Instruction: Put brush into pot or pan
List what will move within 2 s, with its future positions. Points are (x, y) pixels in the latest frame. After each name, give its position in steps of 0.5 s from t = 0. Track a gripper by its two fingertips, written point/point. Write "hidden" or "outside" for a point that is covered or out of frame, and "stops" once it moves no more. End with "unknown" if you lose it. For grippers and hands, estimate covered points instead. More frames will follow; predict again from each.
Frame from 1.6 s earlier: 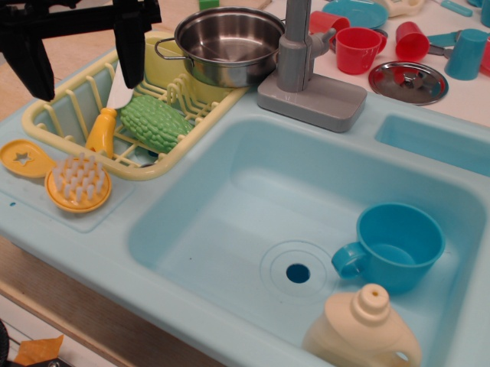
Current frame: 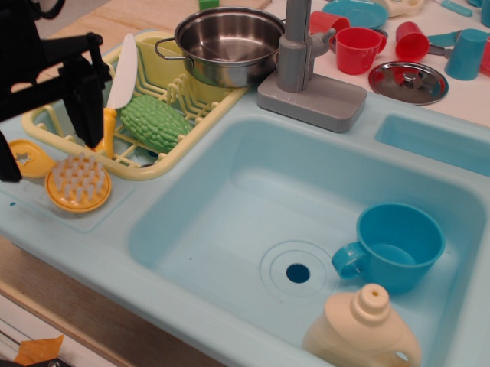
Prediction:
yellow dish brush: (60, 175) (56, 178) (60, 165) (75, 130) (84, 109)
black gripper: (13, 181)/(93, 147) (23, 203)/(95, 166) (35, 197)/(97, 163) (52, 147)/(99, 124) (63, 118)/(100, 101)

